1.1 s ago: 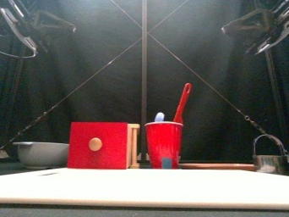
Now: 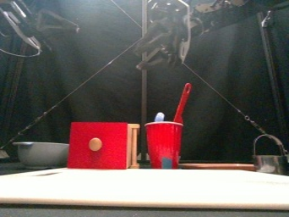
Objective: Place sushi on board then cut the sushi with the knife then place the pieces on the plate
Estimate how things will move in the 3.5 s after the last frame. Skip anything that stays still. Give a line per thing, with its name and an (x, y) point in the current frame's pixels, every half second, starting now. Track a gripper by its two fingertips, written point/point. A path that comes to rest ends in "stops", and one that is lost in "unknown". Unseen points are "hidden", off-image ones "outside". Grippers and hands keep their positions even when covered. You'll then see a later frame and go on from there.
left gripper: (78, 31)/(78, 29) (76, 37)/(76, 35) (74, 42)/(74, 39) (74, 43)/(74, 41) (74, 45)/(74, 43) stops
right gripper: (135, 53)/(138, 68) (99, 82)/(110, 98) (113, 106)/(128, 108) (106, 114)/(124, 117) (98, 122)/(119, 125) (94, 128)/(117, 132) (98, 133)/(116, 136) (104, 113)/(118, 115)

